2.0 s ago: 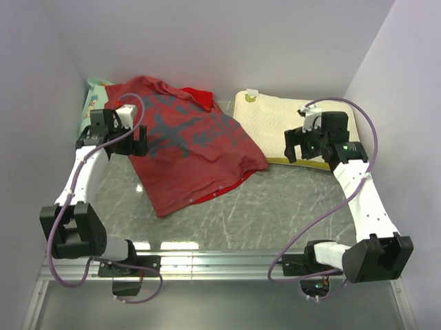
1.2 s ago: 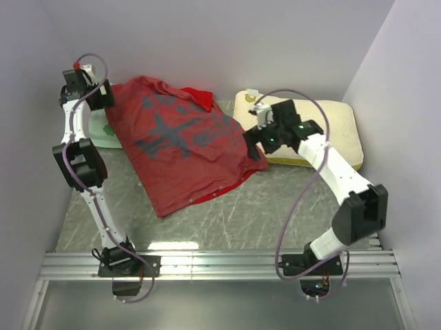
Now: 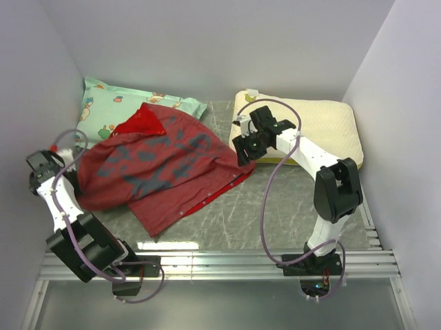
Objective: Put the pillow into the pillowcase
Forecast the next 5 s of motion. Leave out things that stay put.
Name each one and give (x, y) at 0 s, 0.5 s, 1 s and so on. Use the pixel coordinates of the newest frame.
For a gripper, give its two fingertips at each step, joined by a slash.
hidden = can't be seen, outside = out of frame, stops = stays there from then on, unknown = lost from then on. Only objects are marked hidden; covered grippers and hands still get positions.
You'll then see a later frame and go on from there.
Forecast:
red patterned pillowcase: (163, 168) (161, 170) (159, 170) (149, 166) (131, 158) (137, 167) (140, 173) stops
cream pillow with yellow edge: (296, 131) (296, 131) (296, 131) (296, 131) (296, 131) (296, 131) (296, 132) (297, 133) (296, 162) (288, 175) (286, 180)
robot's left gripper: (75, 197)/(76, 197) (81, 134)/(105, 138) (133, 130)/(139, 131) (70, 118)/(70, 118) (16, 118)/(16, 118) (27, 107)/(27, 107) (68, 125)/(87, 122) (107, 128)/(126, 131) (129, 146)/(145, 150) (156, 148)/(171, 154) (222, 180)/(231, 180)
robot's right gripper: (239, 165)/(248, 160) (233, 171)/(244, 165) (233, 165)/(238, 163) (237, 143)/(237, 143) (246, 133)/(246, 133) (209, 110)/(209, 110) (217, 125)/(232, 114) (283, 120)/(299, 109) (287, 171)/(292, 166) (280, 164)/(289, 149) (275, 183)/(275, 161)

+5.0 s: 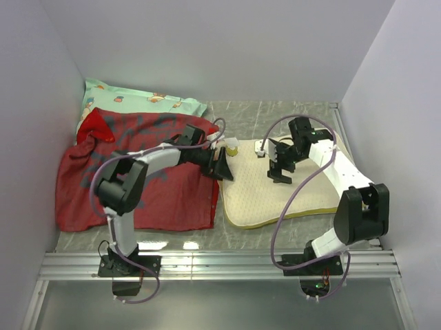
cream pillow with yellow edge: (286, 179) (295, 173) (296, 168) (304, 172) (304, 172) (305, 173) (305, 173) (306, 174) (307, 174) (305, 175) (300, 176)
robot's left gripper: (223, 179)/(232, 179) (227, 169)/(236, 167) (197, 158)/(213, 160) (207, 173)/(213, 174) (207, 173)/(213, 174) (211, 173)/(216, 175) (212, 173)/(212, 173) (213, 173)/(213, 173) (210, 177)/(212, 177) (212, 176)/(212, 176) (207, 169)/(207, 169)
robot's right gripper: (273, 182)/(273, 161) (256, 180)/(255, 161) (260, 161)/(260, 161) (268, 162)/(268, 162) (269, 162)/(269, 162) (269, 163)/(269, 163) (270, 165)/(270, 165) (270, 166)/(270, 166) (270, 167)/(270, 167) (270, 167)/(270, 167) (267, 170)/(267, 170)

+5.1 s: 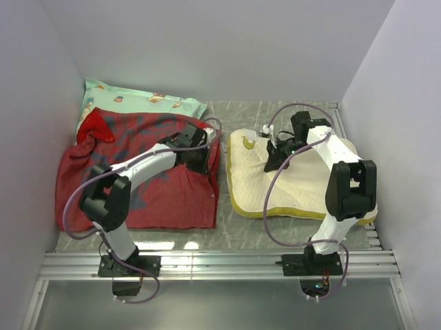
cream pillow with yellow edge: (299, 177) (299, 178) (299, 179) (299, 180) (286, 187) (275, 178) (271, 170) (269, 176) (265, 196) (267, 196) (263, 182)
robot's left gripper: (208, 173)/(208, 173) (213, 177)/(213, 177) (211, 177)/(211, 177) (209, 172)/(209, 172) (203, 159)/(203, 159) (198, 169)/(198, 169) (197, 177)/(197, 177) (202, 159)/(202, 159) (192, 181)/(192, 181) (190, 161)/(190, 161) (195, 183)/(195, 183)
robot's right gripper: (265, 170)/(265, 170) (265, 172)/(265, 172) (265, 172)/(265, 172) (265, 174)/(265, 174) (252, 192)/(252, 192) (240, 170)/(240, 170) (238, 156)/(238, 156) (233, 170)/(233, 170) (233, 201)/(233, 201) (242, 208)/(242, 208) (231, 185)/(231, 185)

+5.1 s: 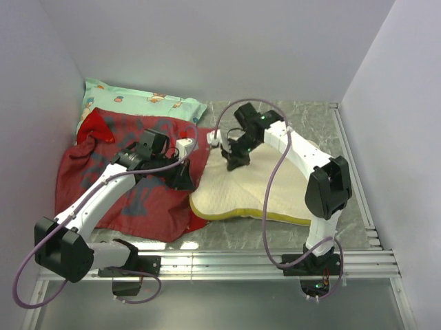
red patterned pillowcase: (136, 176) (136, 175) (137, 175) (138, 175) (138, 178) (138, 181) (138, 181) (145, 179) (154, 175) stops
cream pillow with yellow edge: (262, 179) (260, 157) (253, 158) (250, 169) (253, 184) (255, 192) (254, 192) (256, 187) (261, 178) (262, 179) (258, 179)
robot's left gripper: (195, 189)/(195, 189) (195, 189)/(195, 189) (206, 182)/(206, 182) (208, 174)/(208, 174) (180, 146)/(191, 150) (193, 127)/(205, 133) (206, 145)/(210, 149) (227, 140)/(227, 140) (245, 114)/(245, 114) (171, 110)/(182, 111) (163, 158)/(174, 167)
robot's right gripper: (229, 170)/(229, 170) (228, 153)/(228, 153) (217, 154)/(217, 154) (214, 157)/(214, 157) (207, 185)/(210, 181) (248, 135)/(259, 126) (242, 162)/(247, 154) (239, 156)/(239, 156) (248, 133)/(248, 133) (255, 145)/(265, 135) (236, 217)/(239, 197)

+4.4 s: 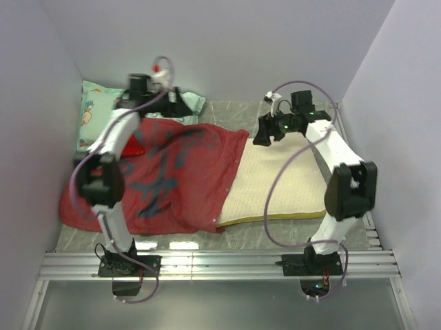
red patterned pillowcase: (154, 177) (154, 177) (152, 173) (149, 168) (149, 168) (148, 166) (147, 165) (147, 166) (147, 166) (149, 167) (149, 171)
cream pillow with yellow edge: (263, 179) (259, 179) (255, 178) (253, 175) (253, 176) (252, 177) (252, 176) (255, 173) (256, 175) (257, 175) (253, 180)
robot's left gripper: (185, 113)/(195, 114) (165, 155)/(176, 163) (174, 200)/(176, 215) (208, 224)/(205, 235) (205, 208)/(205, 214) (240, 218)/(240, 218) (219, 206)/(219, 224) (193, 203)/(195, 217) (195, 191)/(198, 204) (210, 195)/(210, 195) (234, 228)/(234, 228)
robot's right gripper: (253, 143)/(263, 136) (239, 216)/(241, 196) (226, 203)/(226, 203) (220, 189)/(220, 189) (220, 189)/(220, 189) (211, 185)/(211, 185) (214, 172)/(214, 172) (217, 174)/(217, 174) (219, 178)/(219, 178) (219, 176)/(219, 176) (209, 185)/(209, 185)

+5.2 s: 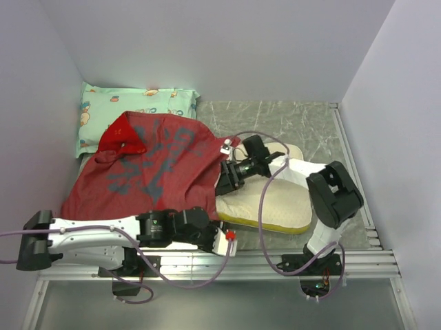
red patterned pillowcase: (148, 173) (147, 179) (147, 179) (146, 179) (145, 179) (146, 179) (157, 181) (167, 184) (167, 185) (167, 186) (167, 189)
robot's left gripper: (229, 231)/(227, 243) (221, 172)/(230, 182) (207, 179)/(213, 183) (201, 171)/(210, 177) (198, 169)/(206, 175) (200, 175)/(200, 175) (259, 174)/(259, 174) (238, 164)/(250, 175) (216, 125)/(230, 135) (232, 141)/(239, 144) (241, 149)/(241, 149)
robot's right gripper: (213, 193)/(219, 193) (246, 161)/(258, 157) (249, 182)/(260, 180) (249, 182)/(260, 180) (250, 183)/(260, 180) (250, 183)/(259, 181) (252, 182)/(256, 183) (285, 162)/(298, 162) (265, 135)/(279, 128) (262, 155)/(263, 154) (256, 154)/(256, 154)

